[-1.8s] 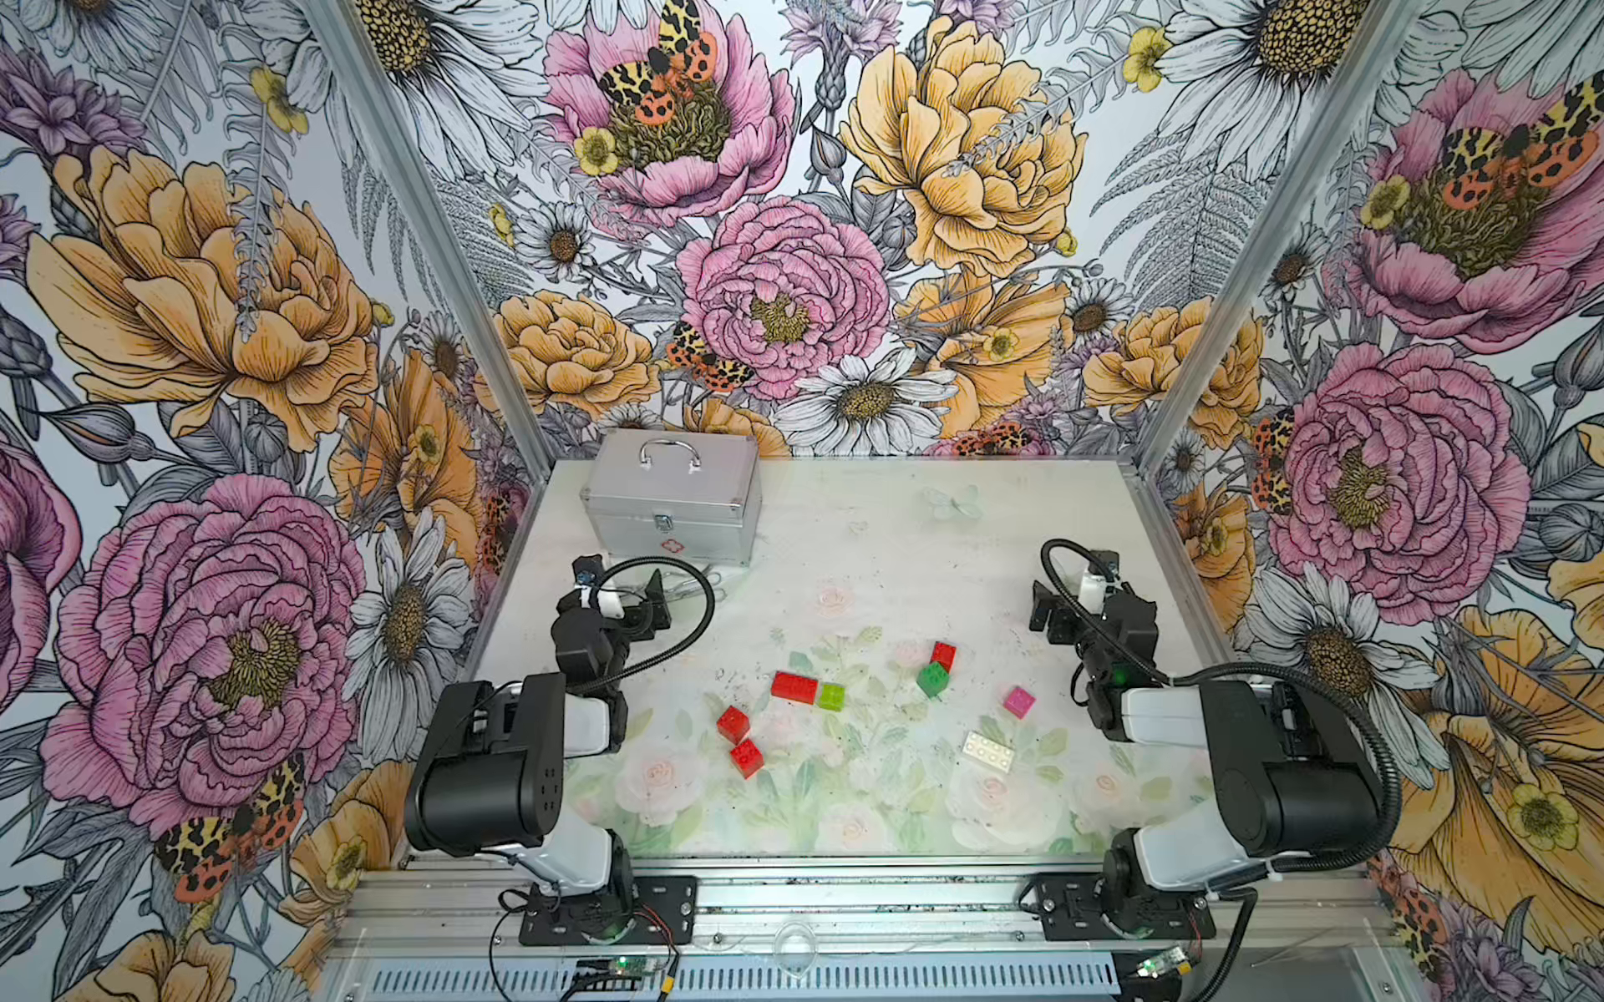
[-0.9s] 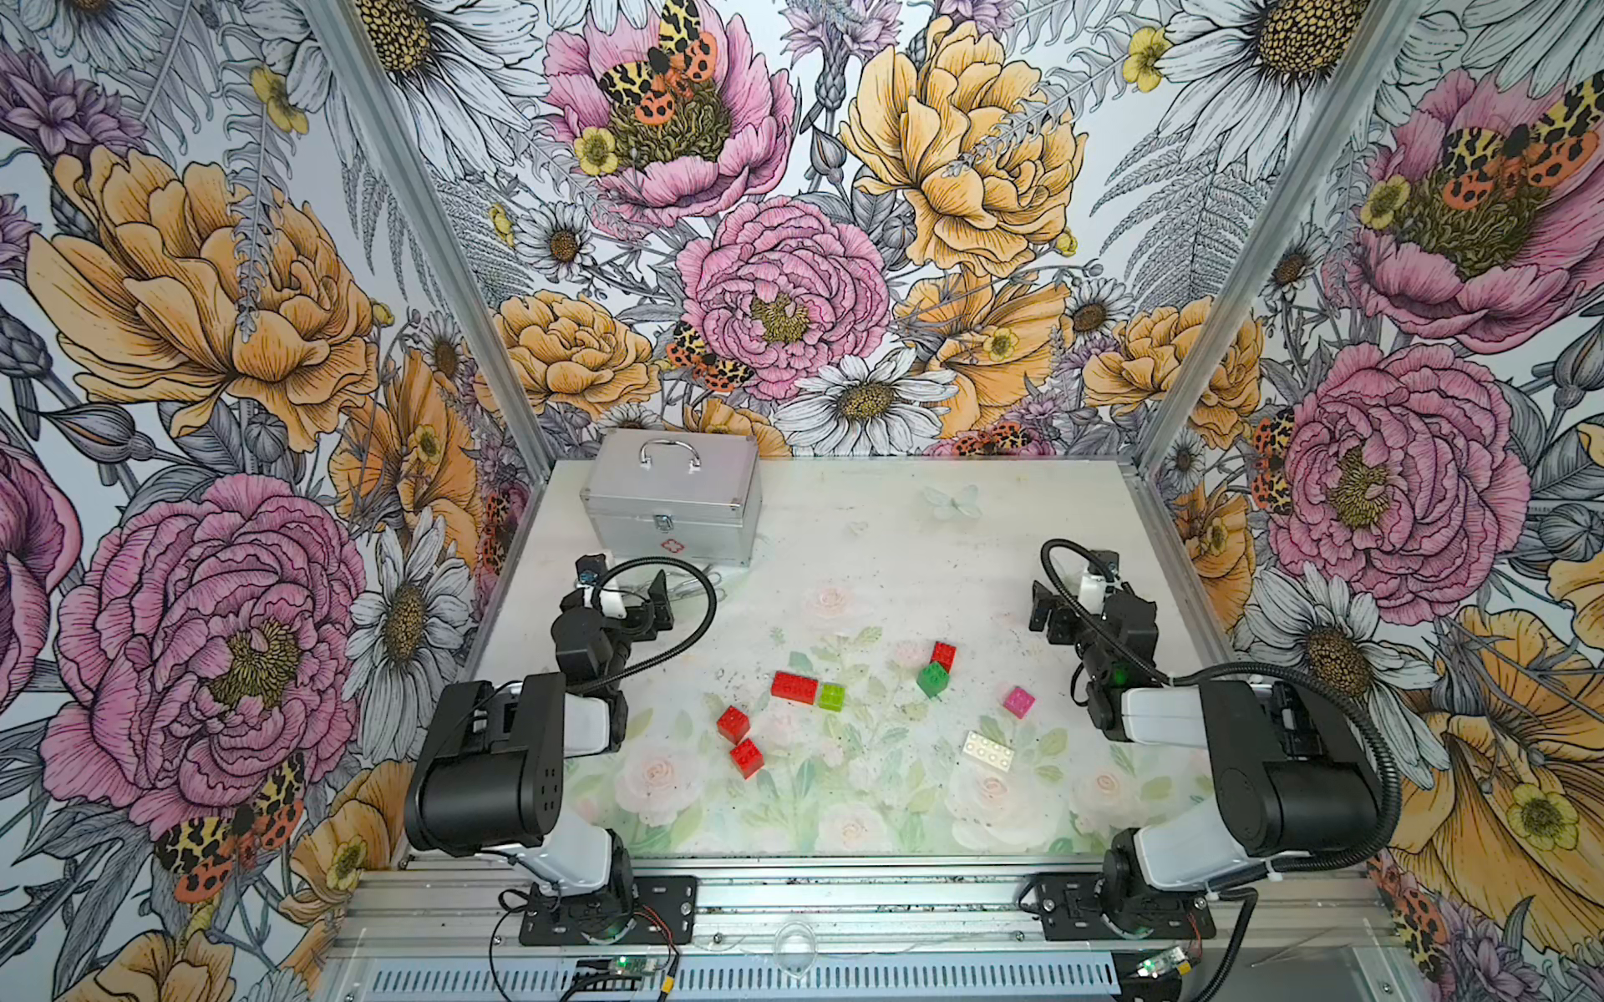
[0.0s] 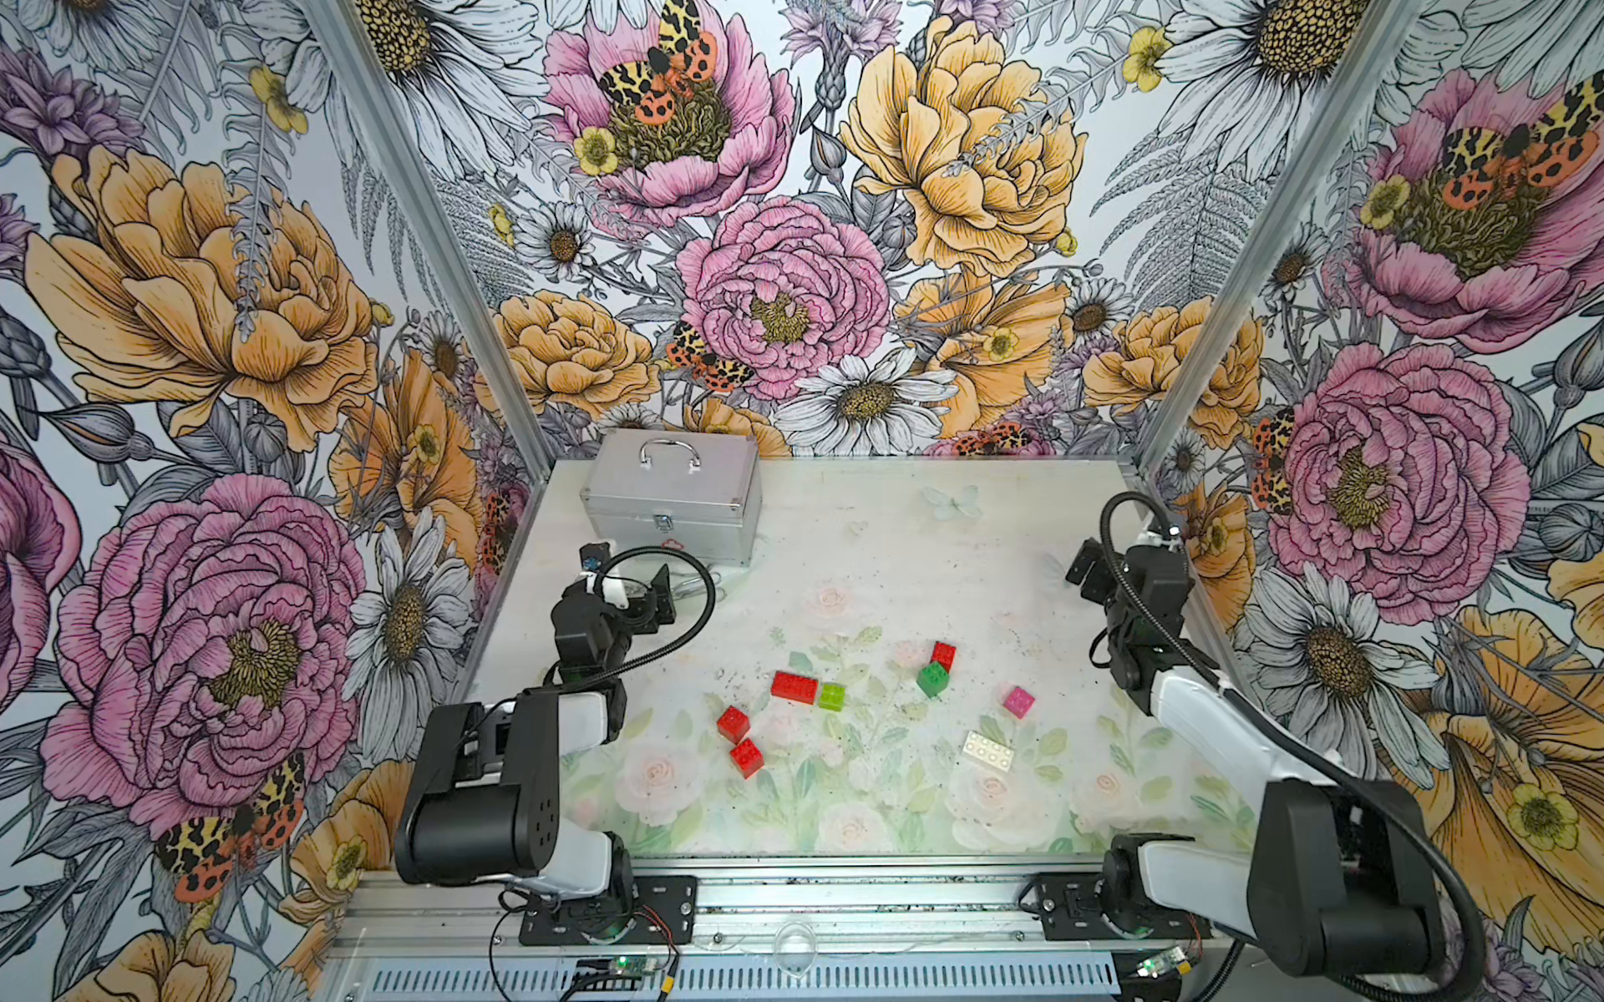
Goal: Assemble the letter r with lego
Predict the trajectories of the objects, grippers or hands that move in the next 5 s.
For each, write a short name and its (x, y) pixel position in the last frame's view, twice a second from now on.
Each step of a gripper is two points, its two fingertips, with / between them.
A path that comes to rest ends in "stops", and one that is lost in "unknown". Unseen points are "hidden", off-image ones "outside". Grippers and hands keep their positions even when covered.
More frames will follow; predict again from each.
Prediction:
left gripper: (664, 569)/(672, 616) (735, 601)/(742, 647) (801, 632)/(805, 678) (779, 640)/(781, 692) (762, 643)/(765, 696) (756, 644)/(759, 696) (753, 644)/(755, 696) (748, 644)/(750, 696) (747, 644)/(749, 696) (749, 642)/(751, 694) (874, 683)/(858, 732)
right gripper: (1070, 581)/(1088, 546) (1038, 621)/(1051, 584) (1002, 659)/(1013, 619) (943, 653)/(965, 641) (920, 651)/(953, 654) (914, 648)/(949, 658) (912, 646)/(946, 659) (910, 648)/(943, 659) (900, 639)/(934, 647) (923, 618)/(960, 630) (984, 672)/(1024, 690)

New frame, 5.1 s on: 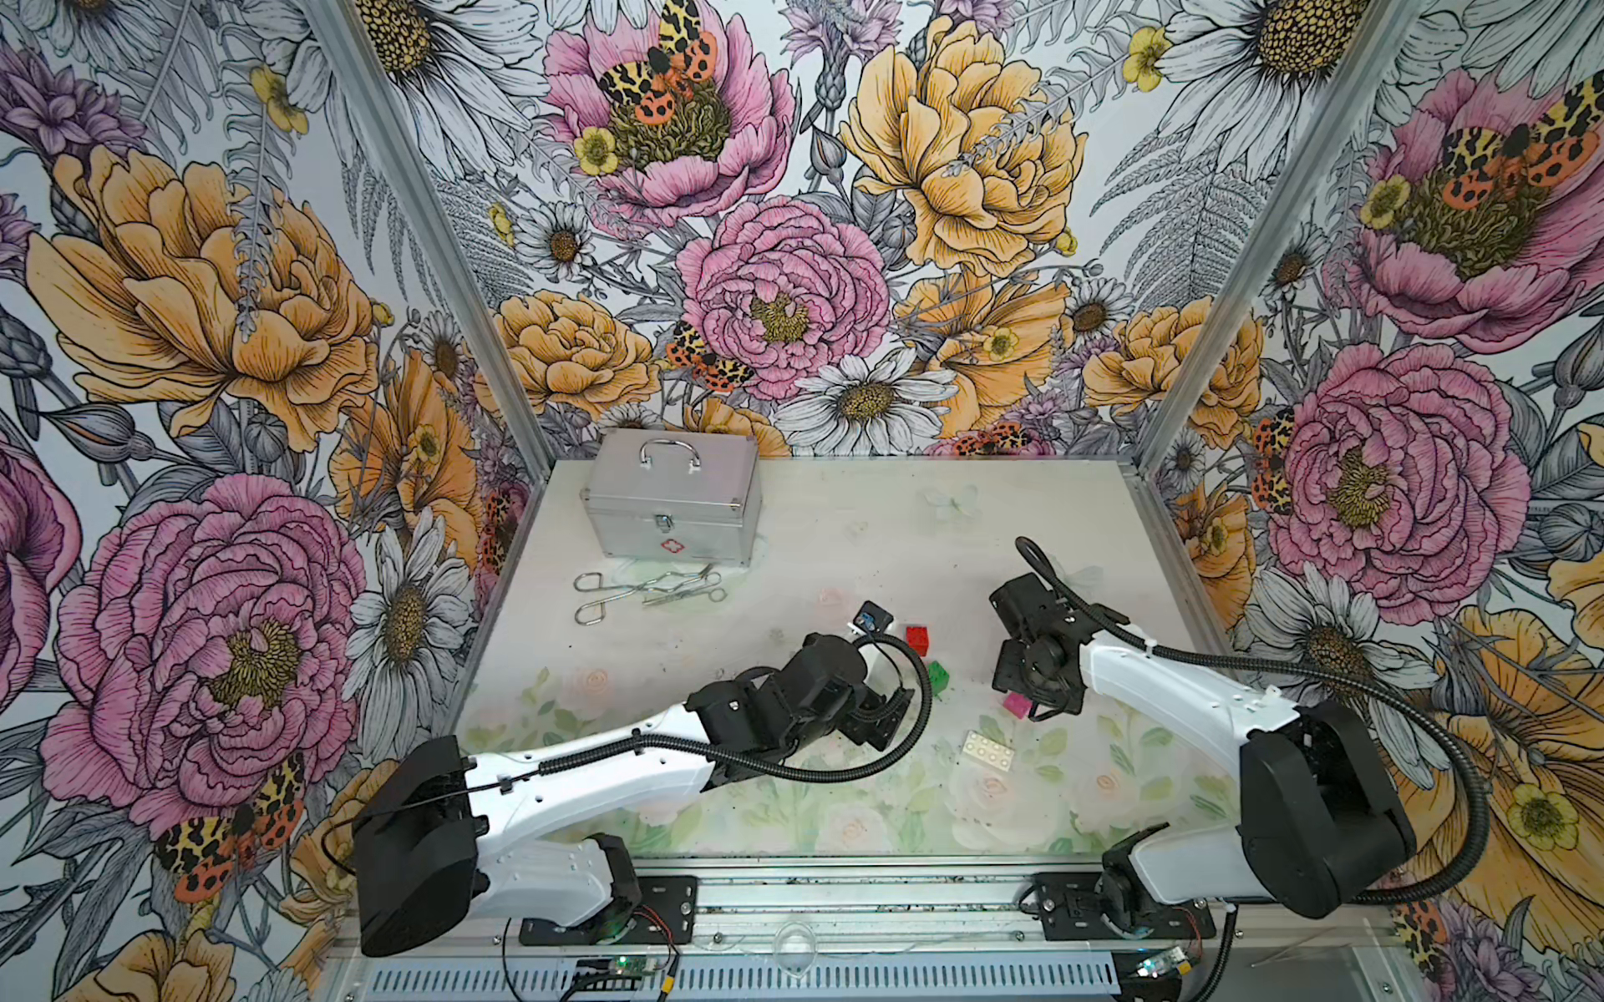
pink lego brick: (1018, 701) (1018, 701) hidden hidden hidden hidden (993, 656) stops
left gripper: (905, 694)/(885, 741) (905, 696)/(883, 744) (876, 683)/(858, 731) (861, 677)/(848, 727) (858, 667)/(850, 717) (860, 666)/(850, 717) (831, 690)/(814, 742) (827, 702)/(805, 753) (824, 709)/(799, 759) stops
right gripper: (998, 686)/(1038, 706) (998, 697)/(1033, 715) (993, 692)/(1026, 708) (975, 665)/(1010, 674) (975, 657)/(1011, 665) (982, 676)/(1024, 687) (977, 720)/(1017, 740) (968, 734)/(1008, 754) (960, 742)/(1000, 762) stops

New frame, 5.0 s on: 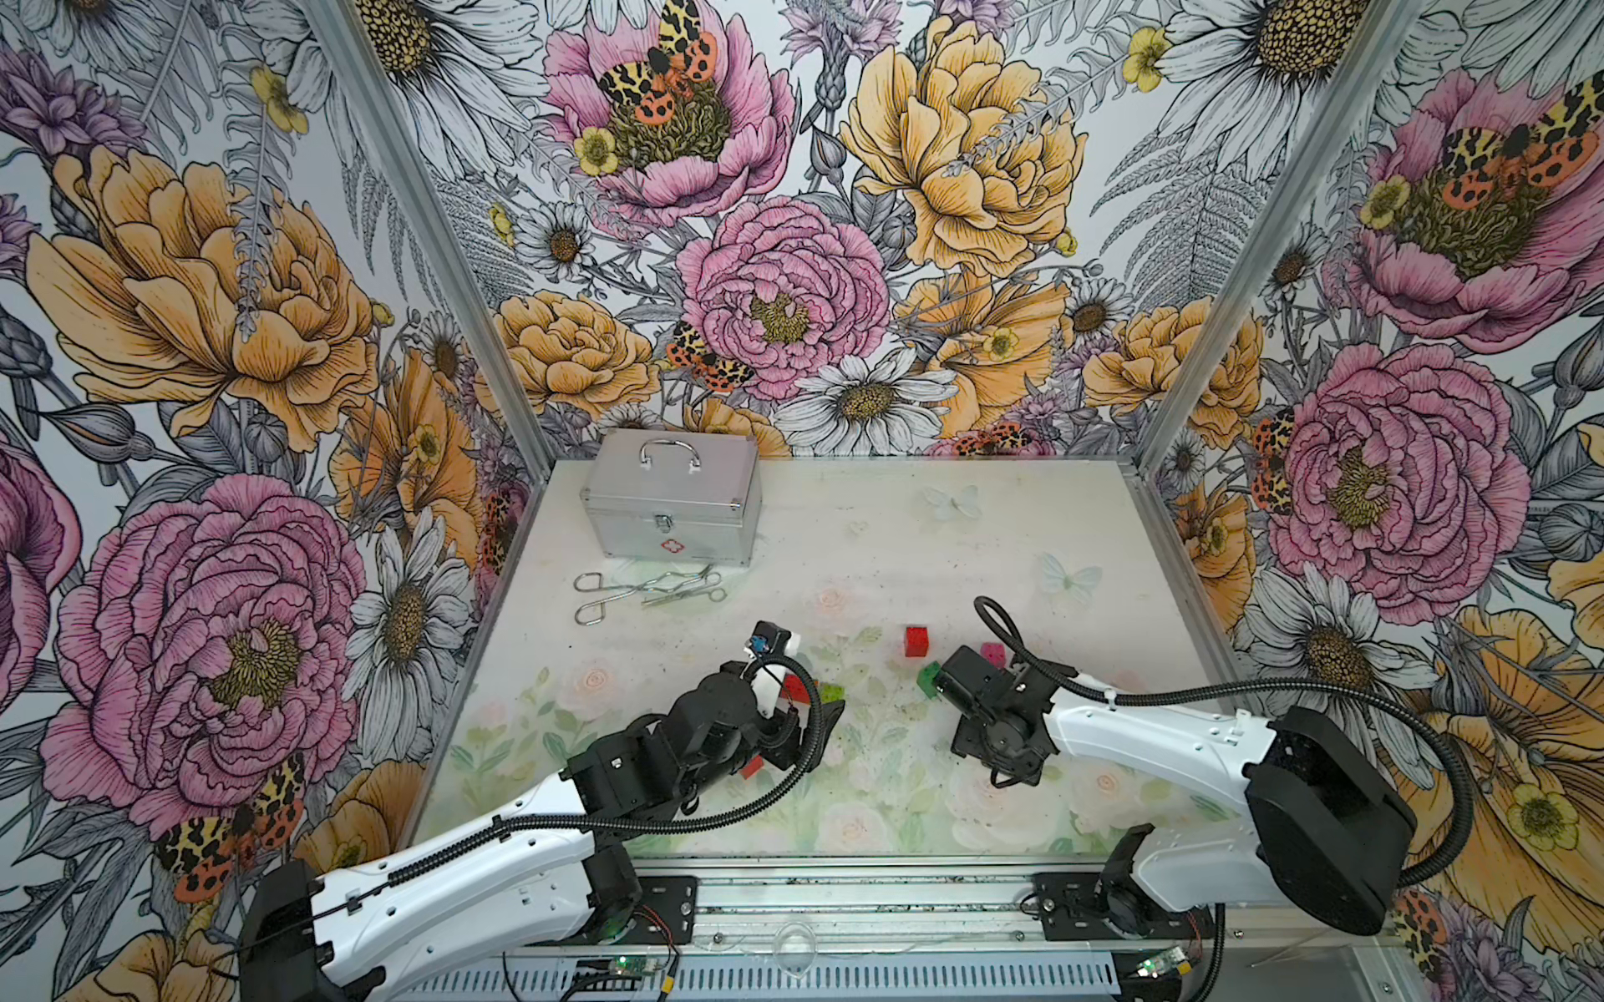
left gripper: (817, 709)/(792, 762) (815, 709)/(790, 763) (815, 709)/(789, 764) (819, 709)/(794, 762) (835, 694)/(815, 746) (845, 681)/(833, 734) stops
right gripper: (957, 749)/(993, 764) (954, 747)/(989, 762) (952, 746)/(987, 762) (965, 684)/(1005, 691) (962, 649)/(1007, 654) stops

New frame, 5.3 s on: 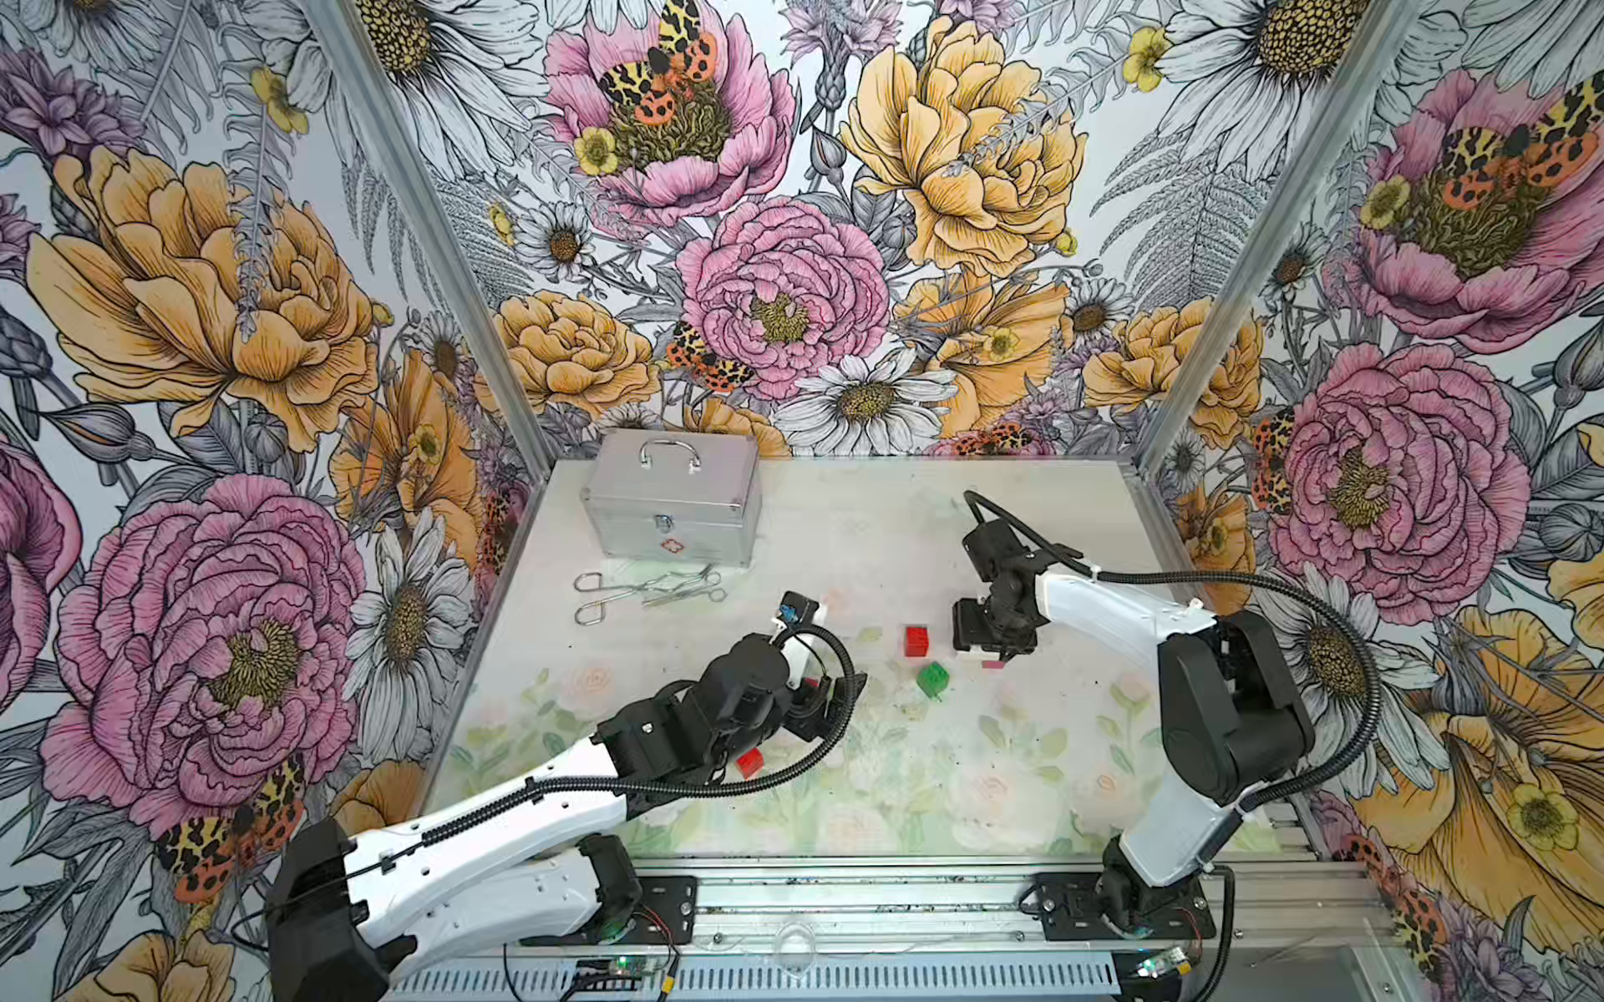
left gripper: (835, 679)/(822, 734) (835, 679)/(822, 734) (835, 679)/(822, 734) (837, 681)/(822, 736) (837, 683)/(822, 738) (838, 685)/(823, 740) (841, 688)/(826, 742) (858, 696)/(840, 748) stops

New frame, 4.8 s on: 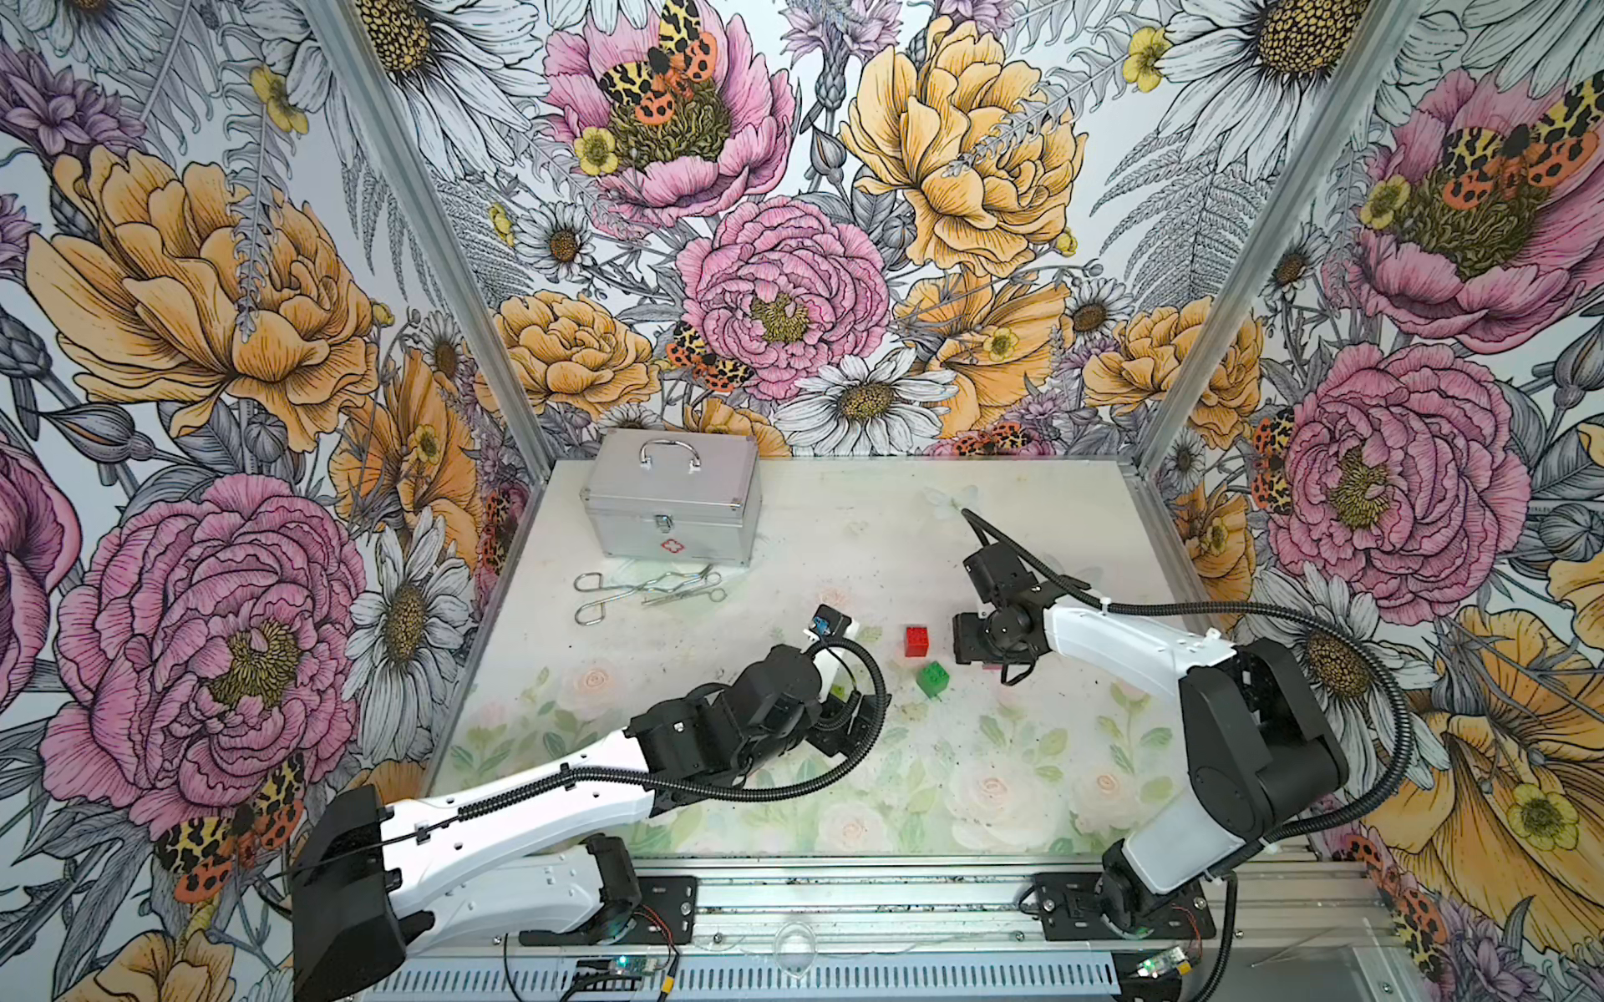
left gripper: (865, 696)/(845, 749) (867, 696)/(847, 749) (865, 695)/(844, 749) (863, 695)/(842, 749) (861, 694)/(838, 749) (857, 694)/(833, 749) (854, 694)/(829, 749) (852, 696)/(824, 752) (846, 696)/(819, 754) (839, 700)/(810, 758) (832, 705)/(800, 762)

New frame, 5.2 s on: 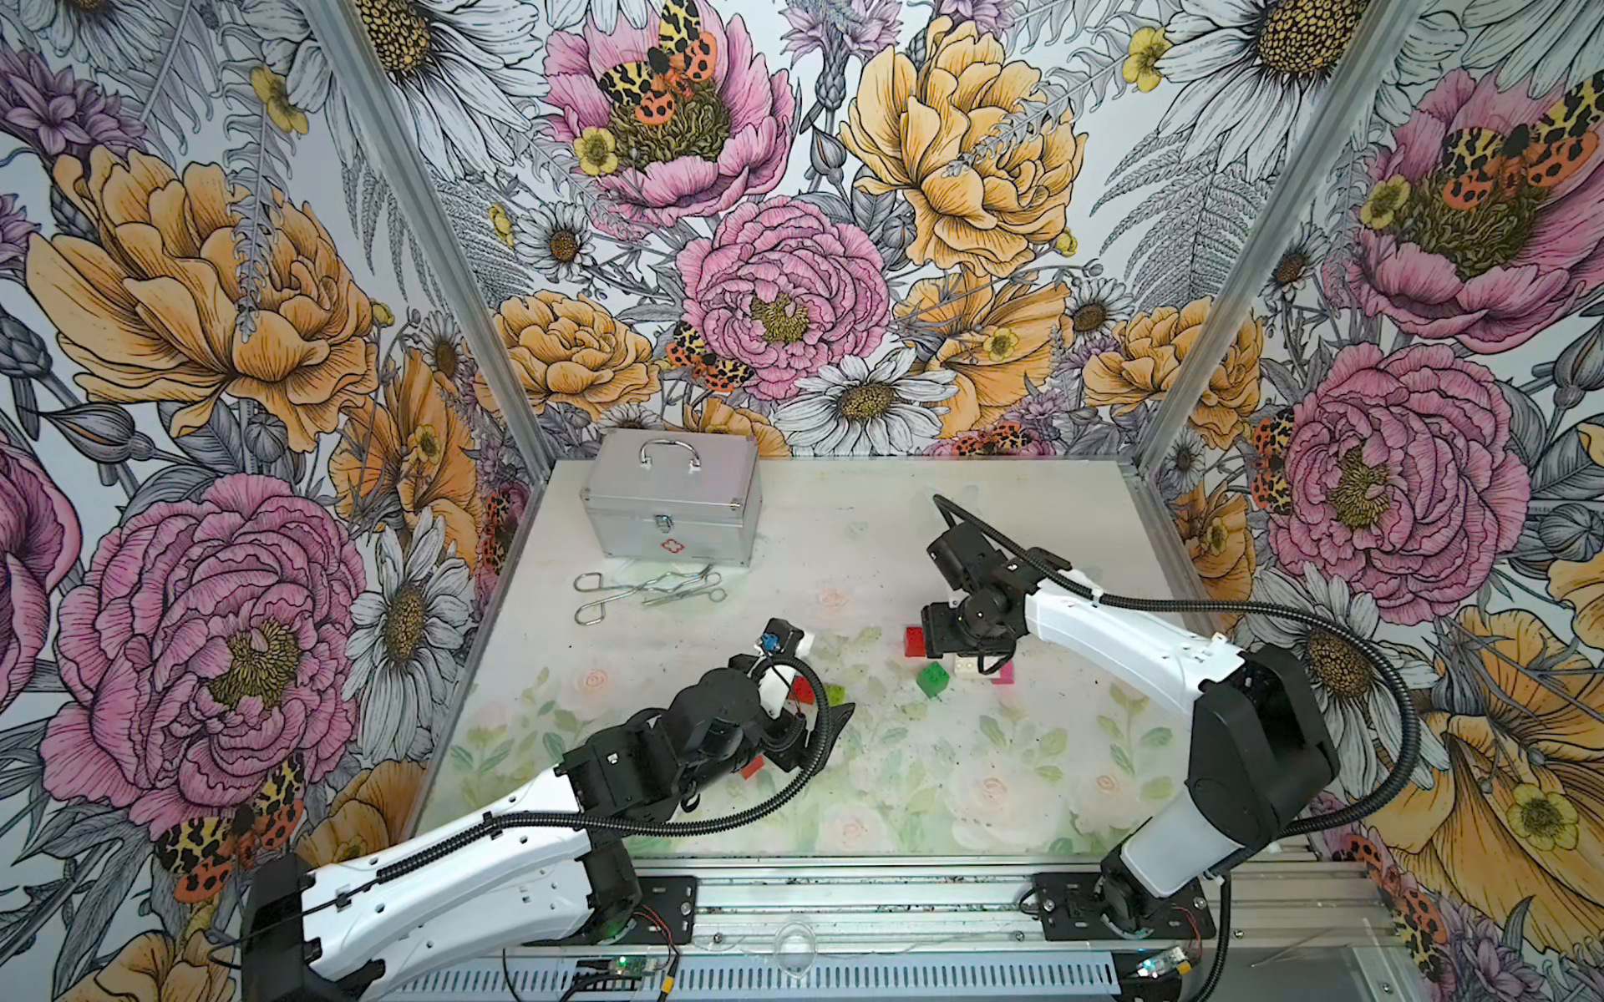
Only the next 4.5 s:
dark green lego brick: (932, 679) (932, 679) (932, 679) (932, 679) (933, 663) (933, 637) (927, 631) stops
left gripper: (830, 706)/(797, 764) (836, 718)/(804, 774) stops
right gripper: (930, 651)/(972, 656) (925, 660)/(966, 664) (920, 669)/(959, 672) (918, 676)/(954, 678) (920, 664)/(952, 665) (917, 638)/(950, 639) (910, 630)/(944, 633) stops

